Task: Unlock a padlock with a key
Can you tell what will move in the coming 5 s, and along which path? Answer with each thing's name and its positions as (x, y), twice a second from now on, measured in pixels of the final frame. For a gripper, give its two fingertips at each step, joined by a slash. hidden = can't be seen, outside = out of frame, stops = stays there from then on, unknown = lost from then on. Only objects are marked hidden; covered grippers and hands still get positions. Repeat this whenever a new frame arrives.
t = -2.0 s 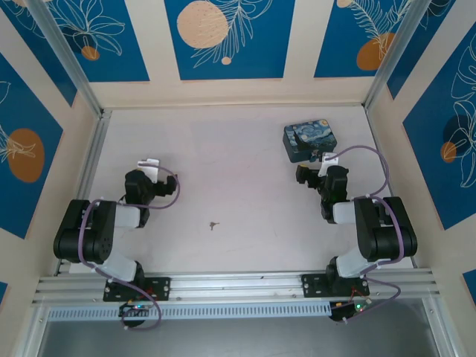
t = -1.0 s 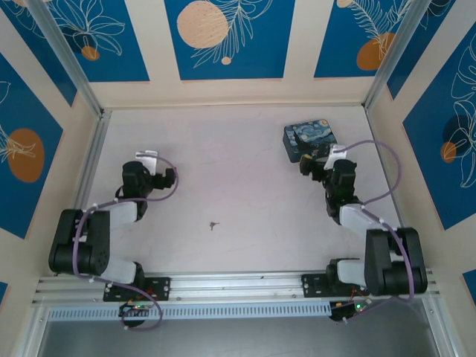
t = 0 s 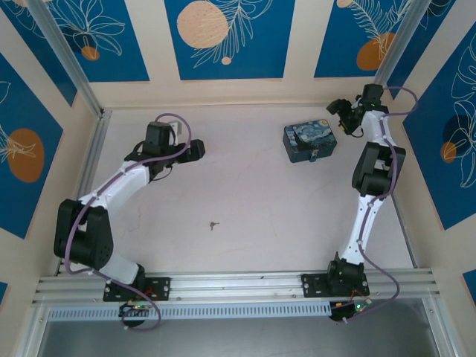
blue Starry Night tin box: (309, 141) (277, 153) (244, 165) (227, 172) (233, 173) (237, 173) stops
small padlock: (313, 157) (279, 170) (246, 183) (227, 191) (233, 192) (236, 193) (237, 193) (239, 193) hidden hidden hidden
robot's left gripper: (177, 146)/(200, 143) (180, 152)/(204, 147) (186, 158)/(207, 151) (185, 166)/(206, 158) (205, 163)/(226, 158) (213, 167)/(235, 162) (213, 173)/(235, 168) (214, 175)/(236, 170) (182, 163)/(205, 153) (156, 170)/(177, 156) (157, 171)/(178, 157)
robot's right gripper: (333, 111)/(344, 125) (278, 134)/(289, 147) (264, 144)/(279, 157) (251, 182)/(273, 189) (258, 187)/(282, 194) (253, 193)/(277, 198) (251, 196)/(275, 201) (249, 197)/(273, 201) (216, 212)/(232, 205) (212, 220)/(224, 212) (211, 220)/(221, 214)

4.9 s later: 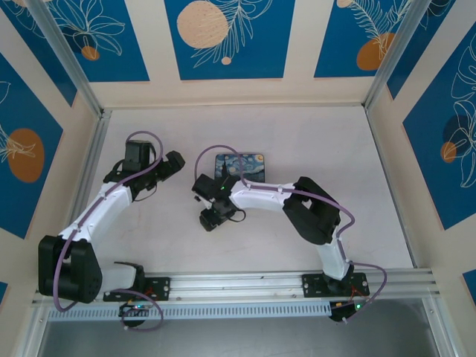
small metal keys: (213, 225) hidden hidden hidden (267, 234) (264, 234) (261, 234) (259, 234) (259, 234) hidden hidden
robot's left gripper: (157, 171)/(177, 157) (158, 172)/(178, 158) (165, 171)/(184, 157) (188, 179)/(206, 167) (198, 185)/(218, 174) stops
robot's right gripper: (210, 220)/(221, 212) (214, 217)/(216, 216) (226, 201)/(227, 201) (253, 219)/(258, 218) (257, 215)/(273, 214) (261, 228)/(277, 229) (247, 222)/(261, 221) (250, 223)/(261, 222) (253, 229)/(262, 227) (253, 235)/(263, 232) (262, 233)/(263, 233)

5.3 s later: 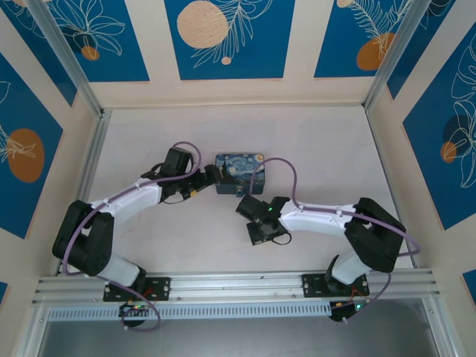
small metal keys: hidden hidden hidden (260, 155) (254, 151) (255, 151) (254, 153) (250, 154) stops
robot's left gripper: (200, 183)/(219, 172) (215, 182)/(230, 170) (230, 173)/(235, 155) (246, 162)/(245, 150) (256, 152)/(254, 142) (255, 149)/(253, 143) (254, 147)/(254, 146) (252, 147)/(252, 147) (247, 150)/(247, 150) stops
robot's right gripper: (263, 230)/(263, 230) (268, 194)/(268, 194) (267, 166)/(267, 166) (269, 149)/(269, 149) (262, 145)/(262, 146) (264, 147)/(264, 147) (266, 148)/(266, 148) (276, 144)/(274, 155) (284, 152)/(287, 160) (263, 153)/(265, 156) (258, 149)/(259, 152)

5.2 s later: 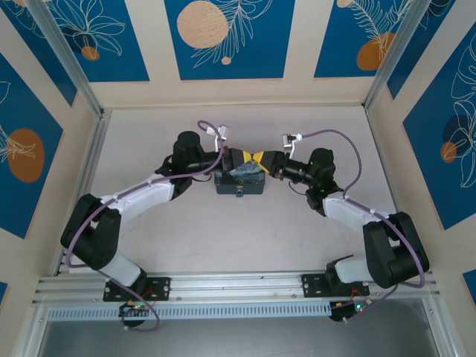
small metal keys: (251, 157) (249, 157) (251, 162) (250, 165) (249, 166) (253, 168) (255, 157) (253, 156) stops
robot's left gripper: (250, 151)/(250, 151) (249, 148)/(249, 148) (227, 150)/(235, 137) (228, 154)/(236, 144) (235, 154)/(240, 148) (223, 170)/(234, 165) (223, 201)/(238, 201) (228, 194)/(243, 197) (237, 186)/(251, 189) (246, 184)/(259, 185) (247, 183)/(261, 187)
robot's right gripper: (257, 150)/(258, 153) (255, 153)/(255, 153) (259, 159)/(259, 159) (257, 164)/(257, 164) (255, 161)/(255, 161) (261, 166)/(261, 166) (263, 157)/(263, 157) (259, 154)/(259, 154) stops

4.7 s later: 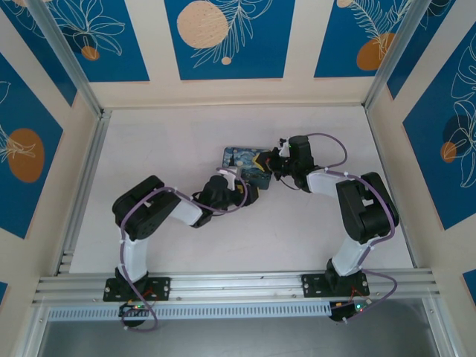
small padlock: hidden hidden hidden hidden hidden hidden hidden hidden (246, 184) (248, 181) (251, 173)
small metal keys: (251, 159) (251, 159) (252, 159) (252, 157) (251, 157) (252, 157) (255, 164) (262, 183) (269, 202) (265, 200) (266, 196)
robot's left gripper: (246, 184)/(259, 185) (247, 184)/(262, 188) (253, 184)/(264, 183) (253, 183)/(261, 181) (255, 183)/(262, 180) (255, 183)/(257, 181) (255, 183)/(256, 183) (254, 183)/(255, 182) (246, 181)/(247, 180) (249, 177)/(250, 177) (253, 171)/(253, 170)
robot's right gripper: (258, 157)/(258, 157) (258, 157)/(258, 157) (259, 157)/(259, 157) (259, 155)/(259, 155) (258, 155)/(258, 155) (258, 155)/(258, 155) (261, 153)/(261, 153) (272, 170)/(272, 170) (275, 199)/(275, 199) (271, 198)/(271, 198) (271, 193)/(271, 193)

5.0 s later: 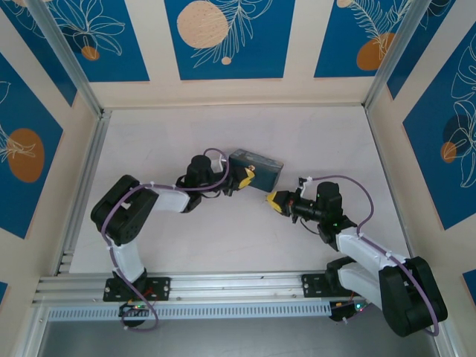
blue Starry Night tin box: (255, 170) (254, 172) (253, 170) (253, 170) (253, 169) (252, 169) (252, 168) (249, 167) (245, 165) (245, 167) (246, 170)
small padlock: (251, 173) (251, 172) (251, 171) (250, 170) (250, 170) (249, 169) (249, 169) (247, 168) (245, 167) (244, 172) (243, 179)
small metal keys: (266, 196) (266, 189) (262, 184) (259, 182) (258, 180) (256, 178) (255, 176) (252, 174) (249, 172) (249, 178) (251, 185)
robot's left gripper: (253, 171)/(253, 170) (252, 170)/(252, 169) (252, 169)/(252, 168) (252, 169)/(252, 168) (252, 168)/(252, 167) (252, 168)/(252, 168) (252, 168)/(252, 167) (251, 167)/(251, 166) (248, 165)/(248, 164) (246, 172)/(246, 172) (245, 177)/(245, 176)
robot's right gripper: (271, 193)/(271, 193) (272, 187)/(272, 187) (268, 181)/(268, 181) (266, 181)/(266, 181) (264, 178)/(264, 178) (263, 177)/(263, 177) (262, 174)/(262, 174) (260, 173)/(260, 174) (254, 169)/(254, 169) (250, 164)/(254, 177) (257, 174)/(266, 184)

